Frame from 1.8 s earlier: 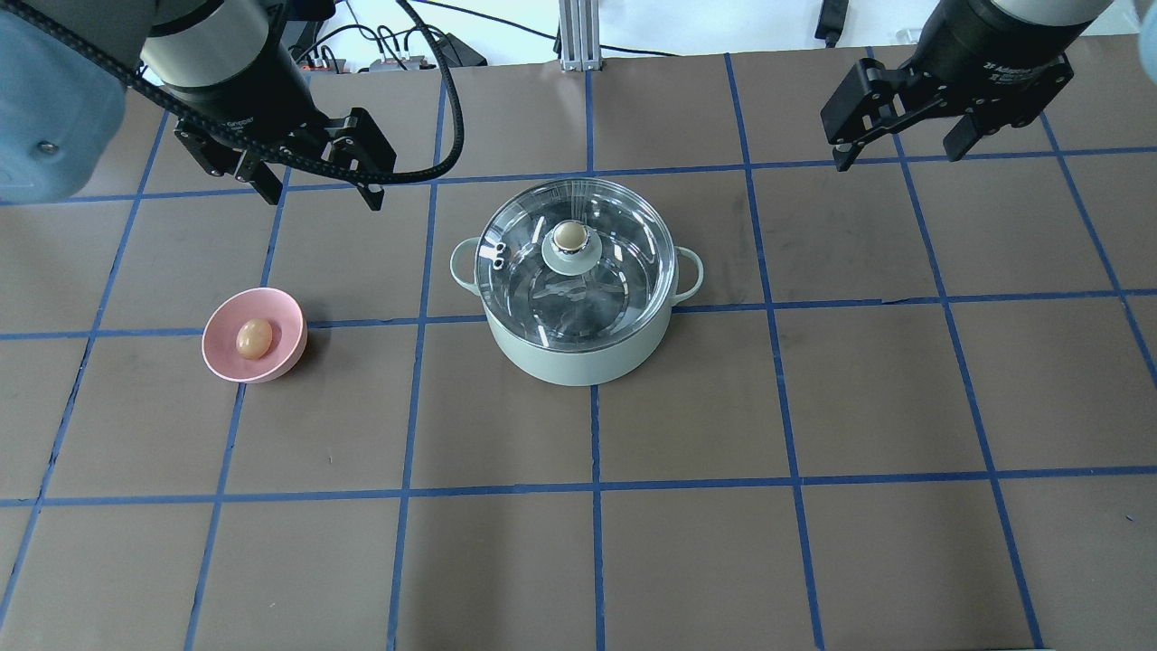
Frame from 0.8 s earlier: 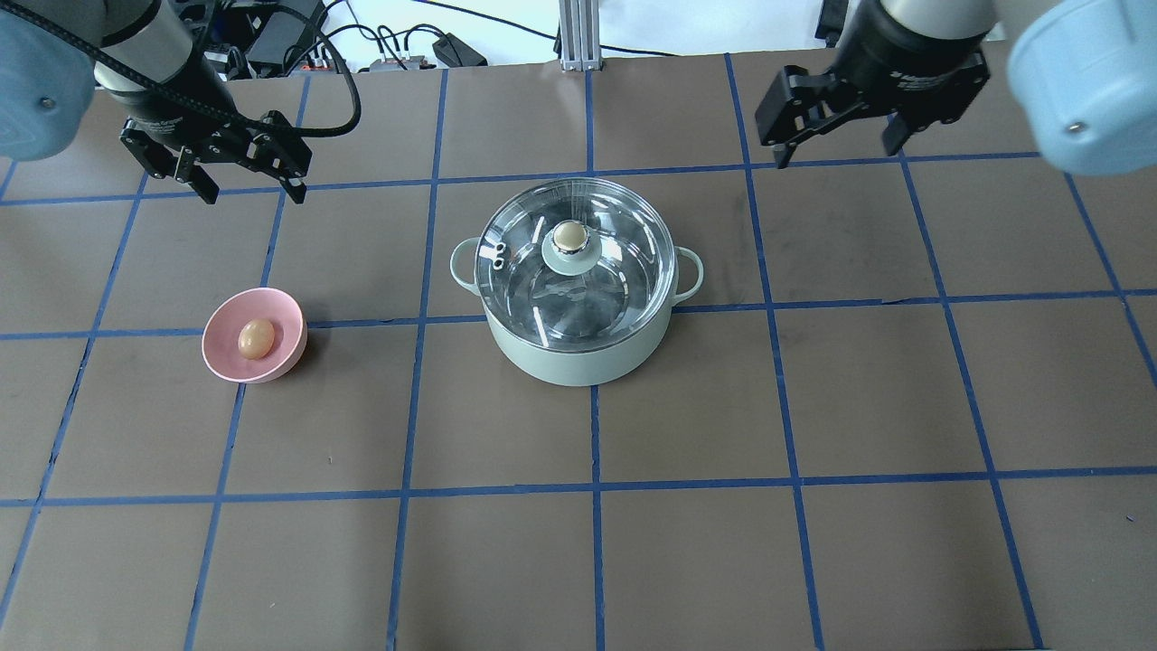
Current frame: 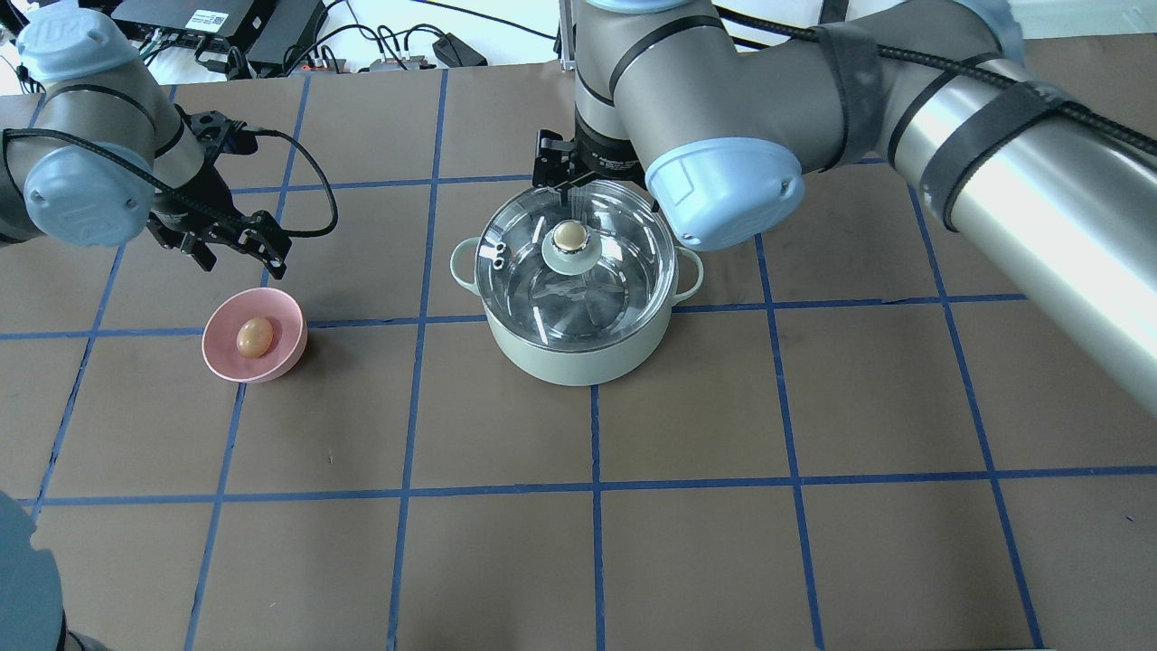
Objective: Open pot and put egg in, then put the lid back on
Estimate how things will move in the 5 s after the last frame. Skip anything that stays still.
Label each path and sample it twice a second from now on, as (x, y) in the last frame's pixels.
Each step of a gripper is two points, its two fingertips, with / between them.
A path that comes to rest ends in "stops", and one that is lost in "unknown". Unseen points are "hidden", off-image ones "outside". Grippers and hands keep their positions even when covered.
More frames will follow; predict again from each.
glass pot lid: (575, 264) (575, 264) (575, 264) (629, 234) (683, 203) (792, 175) (905, 166) (948, 171) (966, 173) (979, 176) (991, 178)
brown egg: (255, 338) (255, 338) (255, 338) (255, 338) (255, 338) (255, 338) (256, 339) (251, 337) (295, 317) (393, 283) (491, 249)
robot's left gripper: (215, 266)/(279, 273) (223, 303)/(284, 309) (231, 318)/(291, 324) (222, 327)/(282, 331) (226, 334)/(285, 338) (230, 339)/(287, 343) (241, 345)/(282, 348) (247, 348)/(277, 349) (219, 331)/(252, 332) (290, 277)/(327, 274) (462, 249)/(496, 243)
robot's right gripper: (566, 198)/(648, 205) (539, 221)/(615, 232) (528, 239)/(594, 250) (542, 236)/(582, 242) (596, 181)/(640, 187) (779, 138)/(830, 138) (893, 145)/(948, 144) (919, 148)/(973, 147) (945, 152)/(999, 148) (970, 158)/(1023, 154) (971, 159)/(1024, 155)

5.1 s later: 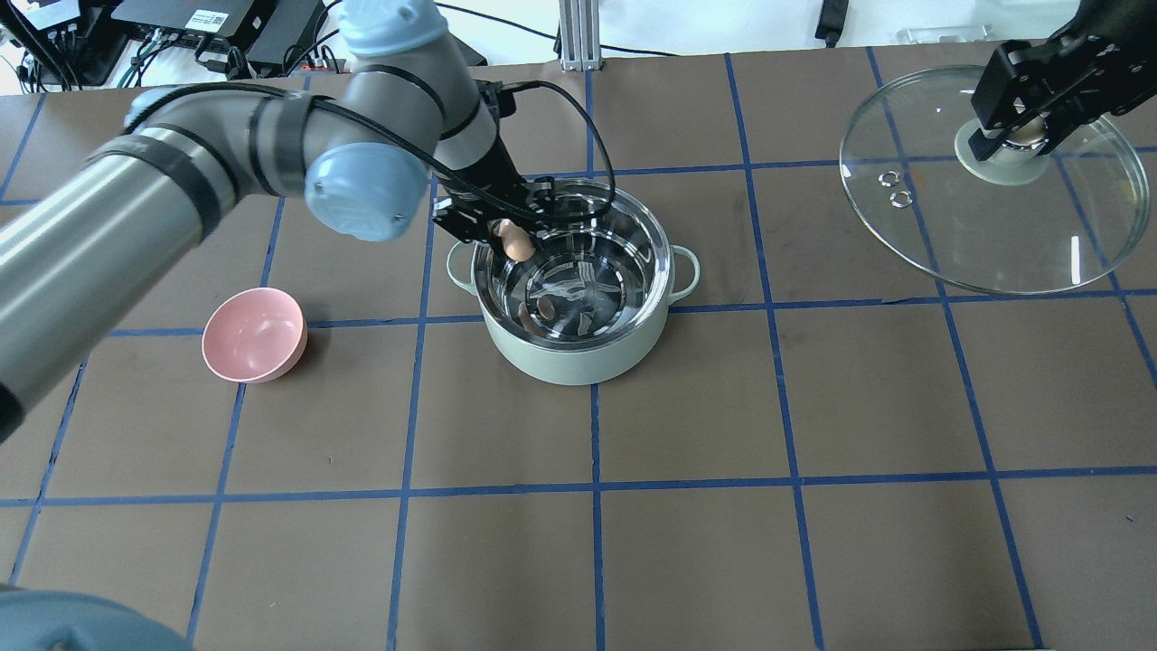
glass pot lid: (994, 179) (985, 181) (981, 183) (980, 181) (925, 177) (788, 176) (663, 198) (578, 240) (574, 245) stops
brown egg: (515, 240) (551, 263) (572, 270) (580, 266) (595, 259) (607, 250) stops
robot's left gripper: (499, 251)/(533, 245) (554, 280)/(587, 275) (559, 278)/(591, 274) (523, 250)/(596, 239) (385, 257)/(476, 247) (313, 240)/(405, 233) (296, 237)/(386, 232) stops
robot's right gripper: (972, 159)/(1024, 154) (960, 160)/(1012, 157) (961, 160)/(1013, 157) (962, 155)/(1015, 152) (928, 152)/(981, 154) (758, 147)/(809, 152) (605, 171)/(650, 179) (552, 210)/(594, 216) (542, 221)/(583, 227) stops

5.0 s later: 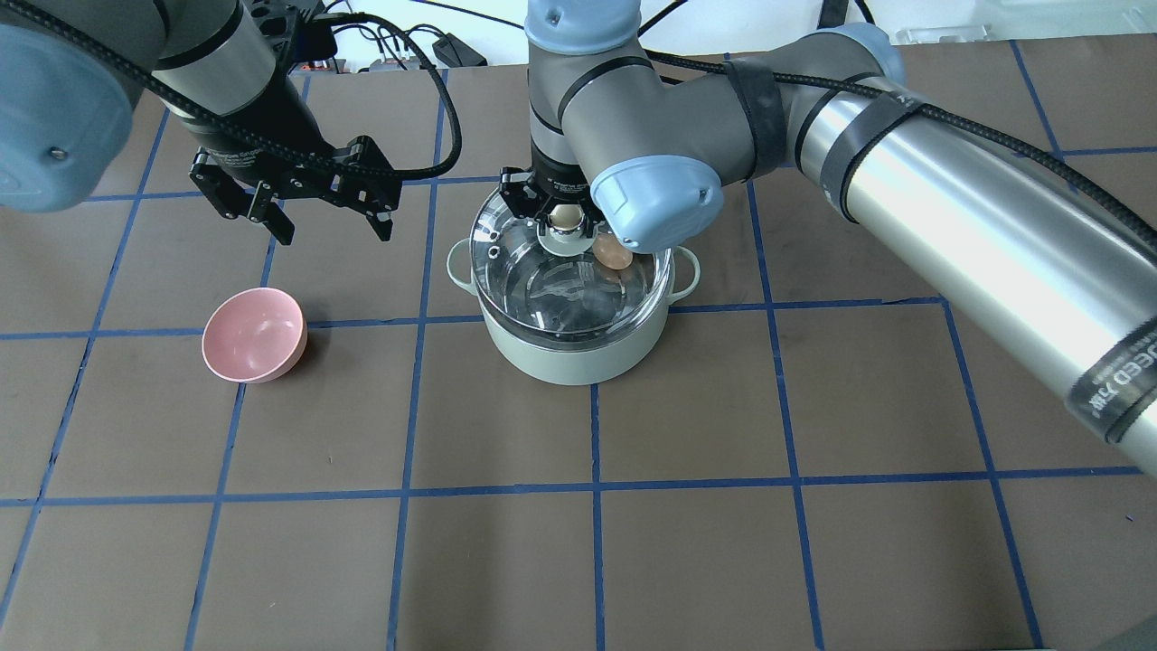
robot's left gripper: (295, 238)/(385, 233) (294, 236)/(384, 231) (292, 234)/(382, 230) (286, 232)/(376, 227) (283, 232)/(373, 226) (280, 219)/(370, 213) (277, 216)/(367, 211) (275, 216)/(365, 211) (247, 216)/(340, 213) stops
robot's right gripper: (542, 227)/(582, 230) (544, 233)/(584, 236) (545, 236)/(585, 240) (545, 237)/(585, 241) (546, 238)/(586, 241) (543, 238)/(583, 242) (547, 233)/(589, 238) (533, 215)/(607, 228) (591, 181)/(670, 188) (709, 150)/(801, 144) (773, 129)/(870, 113)

